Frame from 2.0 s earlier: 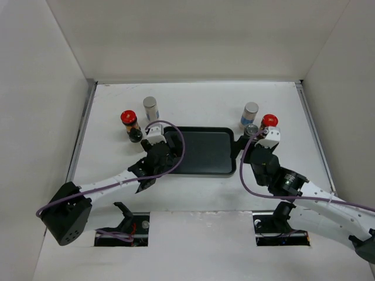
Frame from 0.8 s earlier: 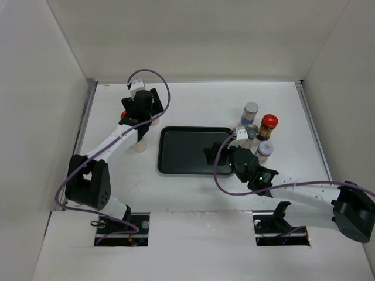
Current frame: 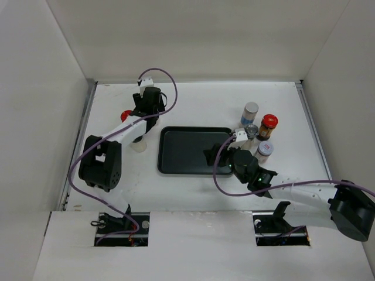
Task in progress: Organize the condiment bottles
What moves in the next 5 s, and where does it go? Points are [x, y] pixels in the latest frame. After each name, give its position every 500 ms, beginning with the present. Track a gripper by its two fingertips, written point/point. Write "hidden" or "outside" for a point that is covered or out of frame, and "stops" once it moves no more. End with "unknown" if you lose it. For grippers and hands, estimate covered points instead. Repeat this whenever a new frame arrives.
tall white bottle with silver cap: [152, 110] hidden [170, 126] stops
grinder with clear grey cap: [250, 136] [250, 136] [250, 136] [250, 136] [250, 136] hidden [250, 136] [250, 136] [236, 131] [197, 130] [190, 130]
robot's left gripper: [145, 107]/[157, 104] [158, 102]/[172, 100] [164, 121]/[177, 120] [162, 122]/[179, 121] [154, 115]/[174, 113] [155, 125]/[169, 122] [162, 135]/[177, 134] [157, 133]/[172, 131] [152, 131]/[166, 129] [146, 132]/[161, 129] [147, 134]/[162, 130]
robot's right gripper: [204, 150]/[219, 147] [208, 146]/[224, 144] [211, 144]/[226, 143] [211, 144]/[227, 143] [217, 144]/[220, 144] [221, 129]/[231, 130] [244, 126]/[264, 131] [244, 127]/[257, 130] [231, 122]/[246, 123] [190, 122]/[204, 120] [184, 123]/[197, 121]

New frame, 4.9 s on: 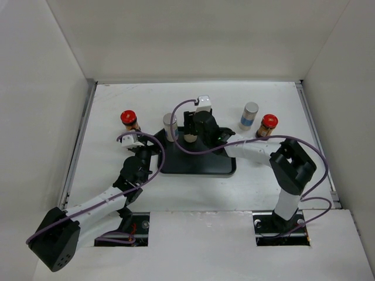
blue-label bottle with silver cap: [249, 116] [249, 116] hidden [249, 116] [246, 117] [231, 122] [216, 126] [207, 129] stops
robot's left gripper: [147, 133]/[162, 130] [147, 134]/[162, 130] [148, 134]/[163, 131] [151, 136]/[165, 132] [151, 135]/[166, 132] [151, 135]/[165, 132] [150, 135]/[164, 131] [150, 134]/[165, 131] [151, 134]/[165, 131] [156, 136]/[170, 133] [157, 136]/[171, 133]
robot's right gripper: [185, 123]/[199, 120] [179, 122]/[197, 119] [227, 101]/[234, 102] [244, 102]/[263, 106] [245, 105]/[257, 108] [222, 106]/[236, 107] [202, 121]/[215, 120] [201, 121]/[214, 119] [213, 109]/[227, 109] [265, 109]/[284, 117] [261, 117]/[278, 124]

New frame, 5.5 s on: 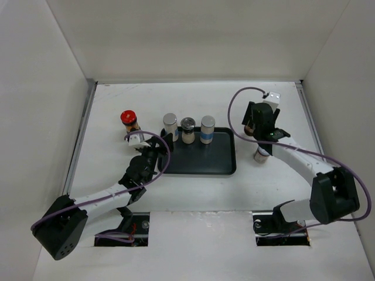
red-lid sauce jar: [254, 124] [240, 127] [227, 129] stops
robot's left gripper: [156, 136]/[170, 133] [155, 136]/[169, 132] [151, 135]/[165, 131] [141, 130]/[158, 123] [123, 137]/[142, 127] [127, 139]/[144, 132] [128, 138]/[141, 133] [156, 143]/[170, 142] [166, 149]/[180, 148] [151, 138]/[172, 133] [122, 125]/[140, 114]
robot's right gripper: [249, 115]/[264, 119] [222, 124]/[237, 124] [218, 125]/[233, 126] [222, 113]/[241, 116] [220, 132]/[226, 132] [208, 136]/[222, 135] [207, 138]/[221, 136] [207, 137]/[222, 135] [209, 136]/[224, 135] stops

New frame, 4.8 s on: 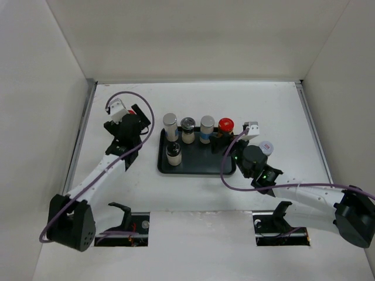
red-lid sauce jar: [131, 124] hidden hidden [132, 117] [172, 119] [201, 135] [198, 147] [196, 150] stops
robot's left gripper: [122, 126]/[141, 115] [122, 124]/[141, 115] [123, 124]/[136, 118] [122, 120]/[137, 113] [165, 116]/[182, 116] [196, 132]/[212, 135] [187, 145]/[201, 148] [188, 146]/[208, 149] [183, 141]/[204, 145] [139, 137]/[159, 131] [126, 143]/[143, 131]
robot's right gripper: [210, 136]/[227, 135] [209, 137]/[227, 136] [209, 137]/[226, 136] [209, 137]/[227, 136] [219, 130]/[236, 130] [233, 127]/[250, 130] [241, 130]/[259, 134] [259, 136]/[279, 145] [257, 144]/[275, 152] [255, 143]/[269, 149] [216, 153]/[230, 152]

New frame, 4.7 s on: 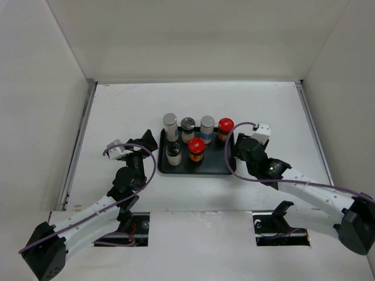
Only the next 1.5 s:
robot's left gripper: [131, 138]/[149, 129] [123, 145]/[139, 133] [127, 146]/[143, 133] [126, 147]/[143, 134]
robot's right gripper: [236, 144]/[251, 147] [212, 151]/[227, 149] [230, 127]/[250, 131] [257, 127]/[271, 139]

